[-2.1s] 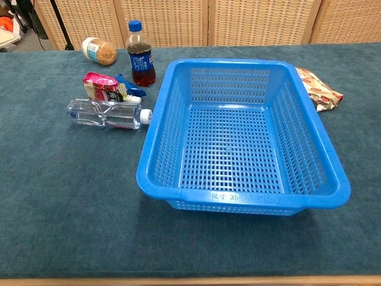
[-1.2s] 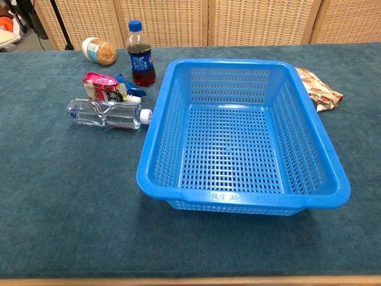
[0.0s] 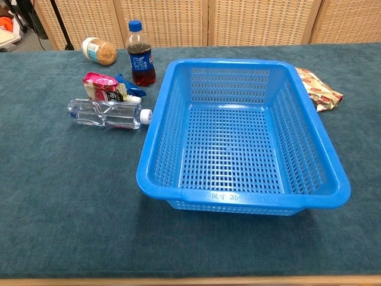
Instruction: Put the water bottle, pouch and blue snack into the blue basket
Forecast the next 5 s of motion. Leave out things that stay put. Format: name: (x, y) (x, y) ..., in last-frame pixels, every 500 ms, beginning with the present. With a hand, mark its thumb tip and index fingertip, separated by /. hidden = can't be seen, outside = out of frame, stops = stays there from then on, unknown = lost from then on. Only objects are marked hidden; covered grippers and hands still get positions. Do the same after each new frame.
clear water bottle: (108, 114) (108, 114) (108, 114) (108, 114) (108, 114) (108, 114) (108, 116) (106, 120) (98, 135) (87, 152) (87, 153)
pink and white spouted pouch: (108, 89) (108, 89) (108, 89) (108, 89) (108, 89) (108, 89) (108, 93) (106, 98) (103, 111) (104, 118) (104, 118)
five-fingered robot hand: outside (4, 112)/(31, 77) (48, 108)/(68, 78) (74, 116)/(95, 95) (86, 119)/(105, 90) (92, 126)/(109, 99) (91, 132)/(108, 104) (86, 138)/(106, 110) (60, 153)/(86, 125) (85, 127)/(103, 92) (76, 159)/(105, 121)

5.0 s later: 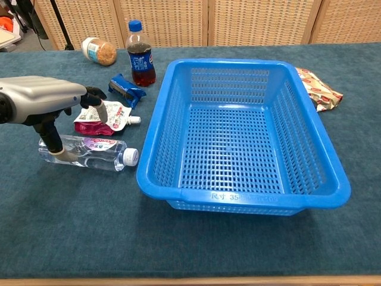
clear water bottle: (87, 153) (86, 154) (84, 156) (73, 144) (69, 100) (93, 48) (174, 16) (225, 41) (204, 89) (214, 133) (214, 133)
five-fingered robot hand: (76, 159)/(105, 121) (77, 178)/(107, 139) (81, 179)/(106, 143) (80, 161)/(100, 129) (82, 114)/(97, 85) (109, 58)/(115, 38) (192, 18)/(190, 2) (239, 49)/(245, 11) (194, 81)/(219, 24) (107, 78)/(139, 22) (49, 122)/(95, 80)

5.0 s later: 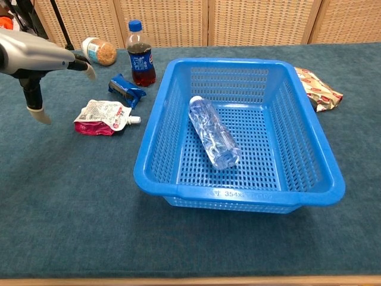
pink and white spouted pouch: (104, 118) (104, 118) (104, 118) (105, 120) (106, 89) (127, 40) (204, 31) (234, 124) (251, 141) stops
five-fingered robot hand: (49, 122)/(95, 80) (67, 129)/(105, 88) (78, 132)/(109, 93) (89, 136)/(113, 103) (94, 105)/(112, 72) (118, 61)/(130, 19) (192, 58)/(207, 6) (207, 91)/(230, 39) (158, 82)/(183, 38) (67, 88)/(108, 49) (67, 100)/(104, 63)

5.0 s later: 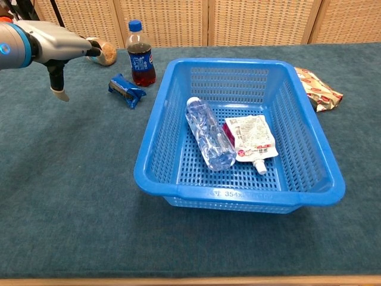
blue snack packet: (127, 91) (127, 91) (127, 91) (122, 102) (120, 105) (120, 105) (120, 105) (116, 107) (106, 101) (95, 75) (102, 13)
five-fingered robot hand: (67, 100)/(104, 63) (86, 107)/(118, 72) (102, 109)/(130, 75) (87, 126)/(123, 90) (46, 106)/(96, 67) (59, 95)/(103, 56) (85, 107)/(125, 72) (94, 116)/(125, 90) (90, 105)/(109, 89) (80, 80)/(98, 61) (87, 21)/(104, 0)

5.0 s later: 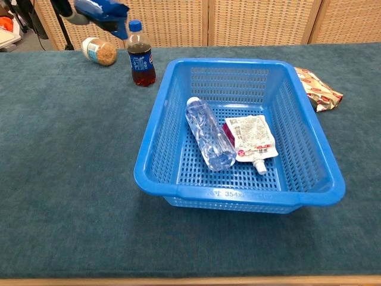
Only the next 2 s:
blue snack packet: (102, 13) (189, 48) (233, 89) (246, 107) (248, 108)
five-fingered robot hand: (87, 21)/(104, 0) (171, 58)/(187, 30) (181, 87)/(208, 42) (100, 93)/(128, 27) outside

